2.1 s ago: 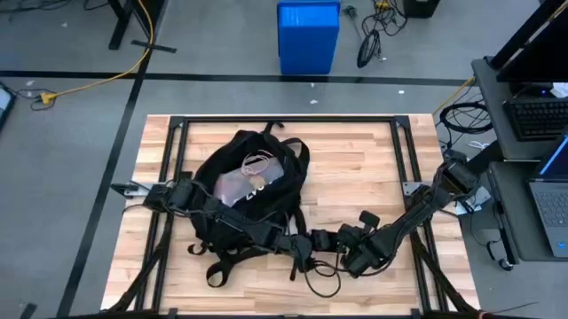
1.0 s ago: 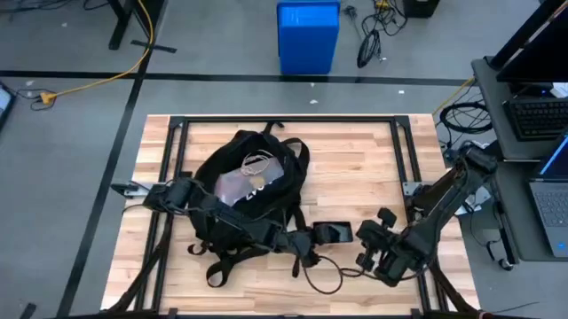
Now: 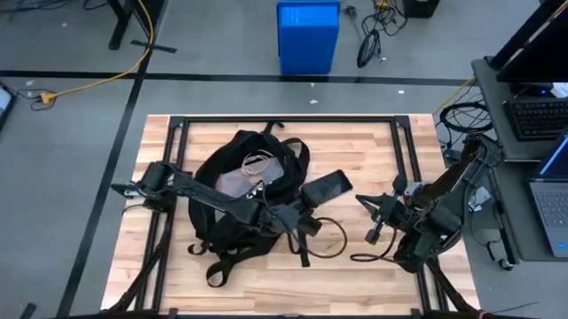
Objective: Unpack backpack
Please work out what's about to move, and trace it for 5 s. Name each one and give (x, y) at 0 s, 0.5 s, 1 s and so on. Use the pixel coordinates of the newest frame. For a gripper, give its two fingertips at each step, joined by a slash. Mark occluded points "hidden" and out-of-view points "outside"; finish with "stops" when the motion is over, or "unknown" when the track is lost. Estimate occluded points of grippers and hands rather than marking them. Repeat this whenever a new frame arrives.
smartphone with pink case: (326, 189) (297, 181) (264, 176) (252, 169) (251, 167) (249, 166) stops
left gripper: (311, 193)/(315, 198) (288, 182)/(291, 187) (259, 175)/(263, 180) (250, 169)/(253, 175) (249, 167)/(252, 172) (248, 165)/(251, 170) (248, 165)/(251, 170) (246, 163)/(252, 172) (244, 164)/(252, 173) (243, 165)/(253, 175) (239, 172)/(252, 178)
right gripper: (356, 195)/(356, 198) (356, 194)/(356, 197) (355, 194)/(355, 197) (355, 194)/(355, 197) (355, 194)/(355, 197) (354, 195)/(354, 198) (354, 195)/(354, 198) (354, 195)/(354, 198) (353, 197)/(352, 200) (351, 199)/(351, 202) (349, 205)/(349, 207)

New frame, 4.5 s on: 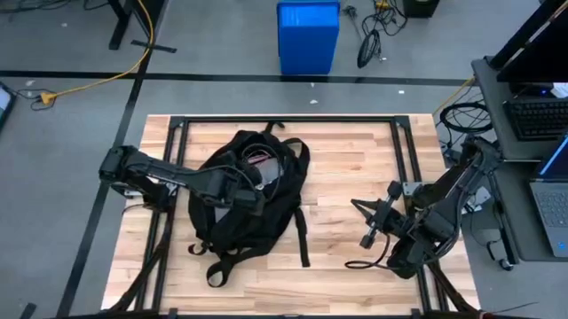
smartphone with pink case: (248, 164) (248, 164) (248, 164) (248, 164) (248, 164) (248, 164) (248, 164) (248, 164) (248, 164) (248, 164) (250, 182)
black backpack: (248, 195) (248, 195) (248, 195) (248, 195) (248, 195) (248, 195) (248, 195) (248, 195) (248, 195) (248, 196) (241, 212)
clear plastic box: (248, 185) (248, 185) (248, 185) (248, 185) (248, 185) (248, 185) (248, 185) (248, 185) (249, 186) (247, 187) (240, 203)
coiled white cable: (257, 162) (257, 162) (257, 162) (257, 162) (257, 162) (257, 162) (257, 162) (257, 162) (257, 162) (256, 162) (258, 182)
left gripper: (243, 165)/(253, 175) (239, 172)/(252, 178) (235, 179)/(251, 181) (241, 181)/(257, 183) (245, 189)/(260, 190) (234, 194)/(250, 193) (225, 191)/(241, 190) (232, 185)/(247, 187) (245, 186)/(256, 189) (250, 196)/(255, 198) (230, 223)/(235, 224)
right gripper: (351, 199)/(351, 202) (349, 205)/(349, 207) (347, 210)/(347, 212) (346, 212)/(346, 215) (346, 214)/(346, 216) (344, 214)/(344, 217) (340, 209)/(340, 211) (335, 198)/(334, 200) (333, 192)/(332, 194) (332, 190)/(331, 192) (318, 199)/(318, 203)

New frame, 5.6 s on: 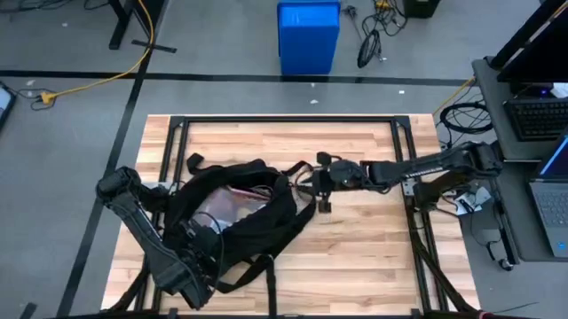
smartphone with pink case: (248, 193) (248, 193) (248, 193) (248, 193) (248, 193) (254, 193) (261, 194) (268, 194) (267, 194) (269, 190) (275, 183)
black backpack: (233, 218) (233, 218) (233, 219) (233, 219) (233, 219) (238, 219) (243, 218) (248, 218) (251, 218) (255, 216) (262, 210)
clear plastic box: (231, 211) (232, 211) (233, 212) (233, 212) (233, 212) (239, 212) (245, 212) (250, 212) (249, 212) (253, 208) (258, 204)
coiled white cable: (257, 194) (257, 194) (257, 194) (257, 194) (257, 194) (262, 196) (268, 197) (274, 198) (273, 198) (276, 195) (281, 188)
left gripper: (204, 227)/(209, 227) (215, 219)/(219, 220) (227, 212)/(230, 214) (234, 207)/(238, 210) (236, 206)/(240, 209) (232, 210)/(236, 212) (228, 214)/(232, 216) (225, 217)/(228, 219) (214, 226)/(217, 227) stops
right gripper: (292, 182)/(293, 189) (289, 180)/(293, 187) (285, 178)/(292, 185) (283, 177)/(291, 183) (282, 178)/(288, 183) (286, 183)/(291, 187) (291, 188)/(294, 191) (295, 193)/(297, 196) (286, 213)/(288, 215) (290, 202)/(292, 205) (295, 185)/(297, 188)

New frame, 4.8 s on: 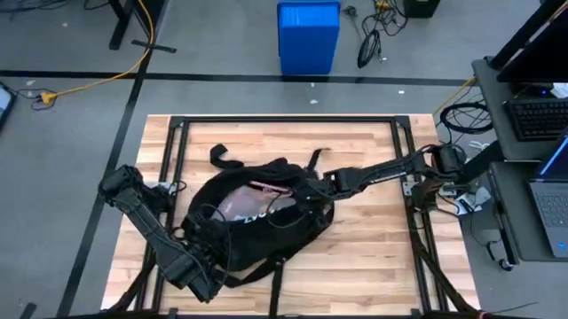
smartphone with pink case: (270, 188) (277, 180) (276, 179) (276, 178) (275, 178) (273, 179) stops
coiled white cable: (277, 192) (283, 184) (283, 182) (283, 181) (281, 181) (279, 181) stops
left gripper: (211, 225)/(215, 226) (210, 222)/(215, 223) (212, 214)/(222, 213) (226, 203)/(241, 203) (242, 202)/(256, 204) (249, 205)/(260, 208) (256, 208)/(265, 211) (260, 209)/(268, 214) stops
right gripper: (293, 195)/(295, 198) (298, 180)/(300, 183) (299, 186)/(302, 193) (300, 197)/(307, 208) (305, 193)/(313, 203) (306, 179)/(314, 187) (306, 165)/(315, 171) (305, 157)/(314, 162) (303, 159)/(311, 163) (301, 160)/(309, 165) (302, 162)/(309, 167)

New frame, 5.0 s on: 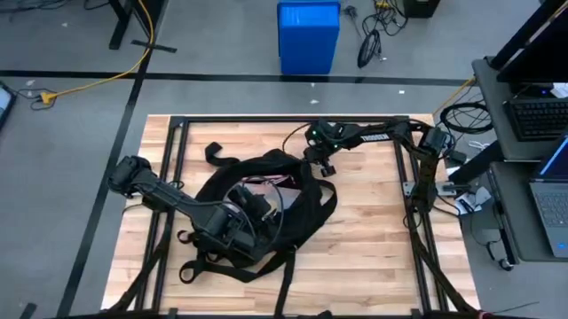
smartphone with pink case: (269, 181) (267, 181) (265, 180) (265, 180) (267, 184) (272, 191) (278, 197) (286, 196) (297, 199) (291, 206) (289, 209)
black backpack: (258, 206) (258, 206) (258, 206) (258, 206) (260, 210) (262, 216) (267, 220) (273, 219) (281, 222) (273, 227) (271, 227)
clear plastic box: (260, 204) (260, 204) (260, 204) (260, 204) (262, 207) (264, 212) (271, 216) (278, 216) (280, 219) (270, 223) (268, 222)
coiled white cable: (276, 182) (275, 182) (274, 182) (274, 182) (276, 186) (281, 194) (289, 201) (297, 201) (307, 206) (299, 215) (296, 217)
left gripper: (263, 211)/(266, 214) (262, 211)/(265, 214) (260, 213)/(264, 215) (260, 212)/(264, 215) (260, 211)/(264, 214) (261, 211)/(264, 214) (261, 211)/(265, 214) (258, 215)/(262, 217) (244, 224)/(248, 225) (244, 238)/(247, 238) (251, 236)/(255, 235)
right gripper: (302, 162)/(309, 167) (308, 178)/(315, 183) (306, 173)/(312, 178) (306, 172)/(310, 176) (307, 176)/(311, 178) (309, 182)/(312, 185) (315, 194)/(319, 197) (322, 203)/(325, 206) (327, 214)/(331, 217) (318, 227)/(321, 230) (315, 233)/(319, 236)

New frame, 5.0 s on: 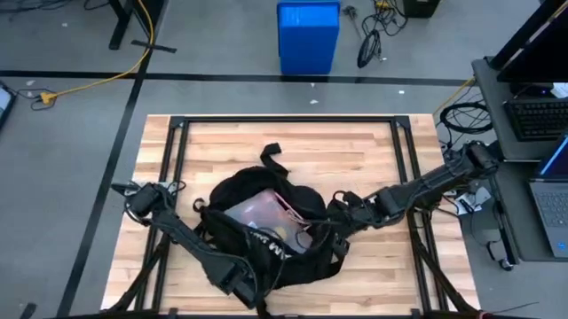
smartphone with pink case: (289, 209) (311, 213) (312, 211) (314, 210) (315, 209) (317, 207) (309, 212) (301, 216) (299, 219) stops
black backpack: (271, 227) (286, 212) (291, 211) (291, 207) (292, 204) (292, 200) stops
clear plastic box: (268, 222) (287, 201) (292, 201) (293, 199) (295, 196) (296, 194) (298, 191) stops
coiled white cable: (296, 217) (310, 222) hidden hidden hidden (314, 219) (305, 222) (296, 226) (293, 229) stops
left gripper: (251, 236)/(255, 235) (255, 204)/(259, 204) (241, 213)/(254, 211) (250, 213)/(260, 212) (258, 214)/(266, 213) (266, 214)/(272, 214) (268, 213)/(274, 213) (270, 211)/(276, 211) (261, 213)/(271, 211) (258, 221)/(271, 219) (262, 233)/(275, 231)
right gripper: (315, 233)/(319, 236) (319, 242)/(322, 245) (315, 234)/(319, 238) (317, 235)/(320, 239) (319, 236)/(322, 240) (320, 237)/(323, 241) (311, 241)/(313, 245) (301, 245)/(304, 248) (295, 237)/(299, 245) (295, 236)/(299, 245) (298, 240)/(302, 249)

